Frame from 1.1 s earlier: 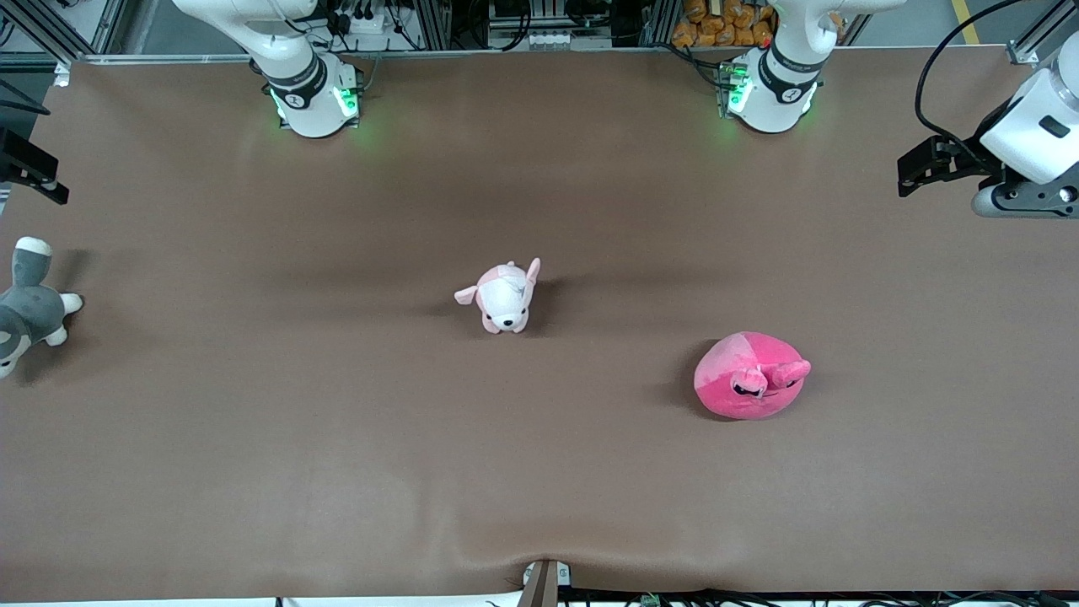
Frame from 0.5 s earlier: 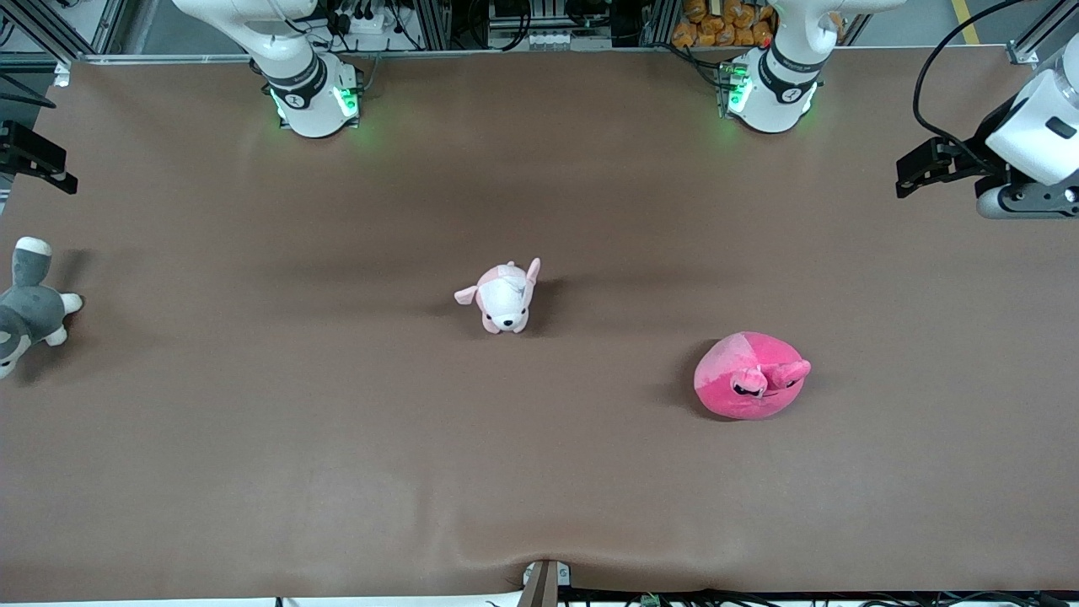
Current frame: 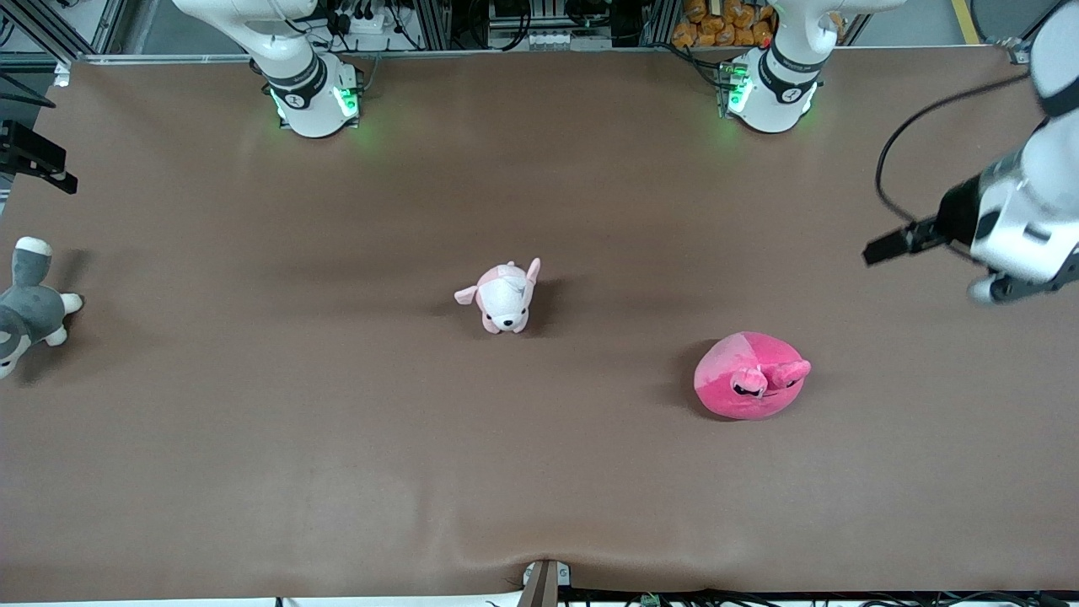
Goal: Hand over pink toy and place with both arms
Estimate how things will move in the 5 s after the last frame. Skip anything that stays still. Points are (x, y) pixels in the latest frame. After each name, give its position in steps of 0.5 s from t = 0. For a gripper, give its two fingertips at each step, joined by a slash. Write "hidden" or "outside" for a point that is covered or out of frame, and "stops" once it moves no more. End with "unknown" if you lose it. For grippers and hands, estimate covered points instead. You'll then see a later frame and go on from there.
round pink plush toy: (750, 374) (750, 374) (750, 374) (749, 375) (752, 385) (737, 383) (659, 338) (587, 298) (550, 296) (513, 294) (427, 297)
robot's left gripper: (873, 258)/(932, 239) (836, 353)/(871, 314) (808, 392)/(814, 340) (795, 404)/(794, 357) (783, 389)/(783, 376) (767, 377)/(767, 369) (687, 323)/(686, 315) (586, 271)/(586, 264) (511, 267)/(511, 260) (501, 271)/(501, 264) (511, 289)/(513, 262)
robot's right gripper: outside/(73, 187) outside/(73, 187) (11, 216)/(85, 208) (56, 261)/(118, 255) (109, 260)/(158, 267) (217, 234)/(245, 269) (310, 216)/(326, 275) (407, 229)/(411, 293) (466, 234)/(461, 299) (471, 255)/(467, 288) (460, 273)/(458, 284)

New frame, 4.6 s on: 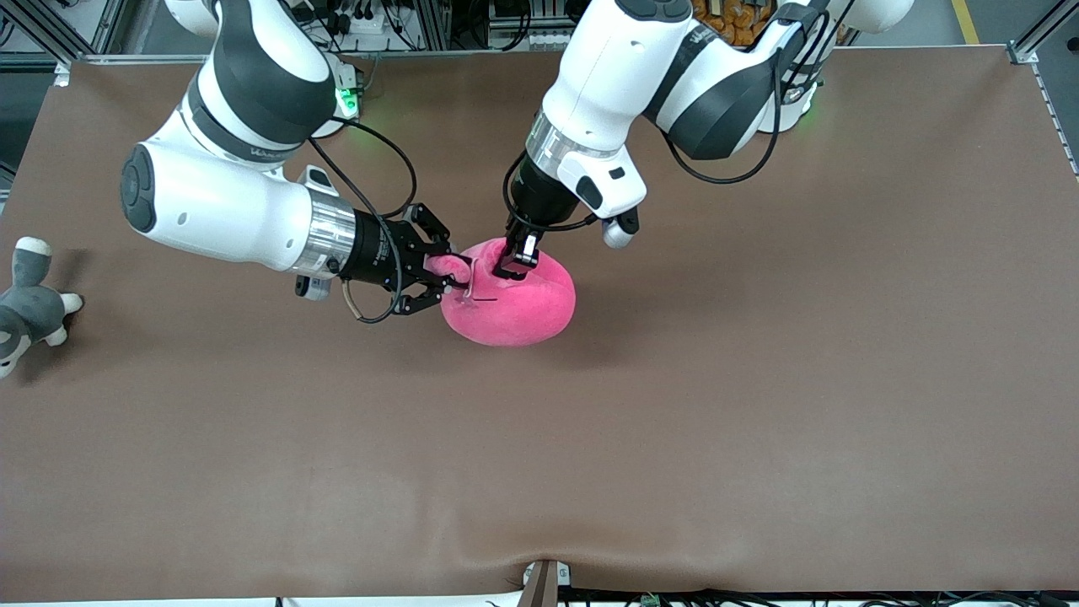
round pink plush toy: (506, 293) (408, 298) (310, 303) (230, 308) (247, 312) (259, 312) stops
robot's left gripper: (501, 271)/(501, 264) (524, 299)/(526, 264) (665, 354)/(682, 301) (829, 355)/(861, 309) (883, 276)/(938, 253) (935, 230)/(1009, 227) (938, 189)/(1013, 191) (949, 194)/(1022, 195) (944, 198)/(1017, 199) stops
robot's right gripper: (469, 262)/(466, 285) (448, 276)/(446, 287) (286, 299)/(283, 310) (172, 285)/(172, 296) (210, 297)/(210, 306) (214, 287)/(215, 302) (161, 265)/(170, 313) (113, 289)/(134, 339) (102, 250)/(140, 296) (21, 170)/(87, 189) (37, 182)/(107, 181)

